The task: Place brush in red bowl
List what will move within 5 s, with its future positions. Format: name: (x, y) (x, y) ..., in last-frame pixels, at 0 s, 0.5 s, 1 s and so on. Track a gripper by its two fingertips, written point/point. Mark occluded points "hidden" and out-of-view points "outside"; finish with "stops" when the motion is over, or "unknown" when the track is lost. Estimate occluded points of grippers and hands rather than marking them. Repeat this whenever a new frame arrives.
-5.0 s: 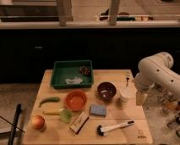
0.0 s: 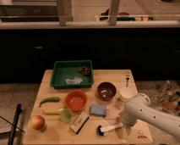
robot's right gripper: (124, 138)/(120, 117) (123, 138)/(119, 117) (122, 138)/(118, 117) (121, 138)/(117, 117) (121, 138)/(116, 117) (120, 138)/(116, 117) (120, 137)/(115, 117) (119, 137)/(115, 116) (119, 137)/(114, 116) (118, 137)/(114, 117) (117, 131)/(115, 122)

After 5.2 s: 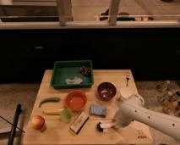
white dish brush with black bristles: (114, 124) (113, 122) (112, 119) (110, 116) (109, 114) (107, 111) (106, 108) (104, 105) (103, 103) (102, 100) (101, 98)
robot's right gripper: (117, 128)/(116, 124) (116, 127)/(116, 126) (117, 127)/(116, 125) (117, 125)/(117, 124) (120, 121)/(120, 120) (120, 120)/(120, 118) (118, 116)/(118, 111) (113, 110)/(113, 108) (108, 104)/(107, 102) (102, 100)/(102, 99) (99, 100)/(98, 96)

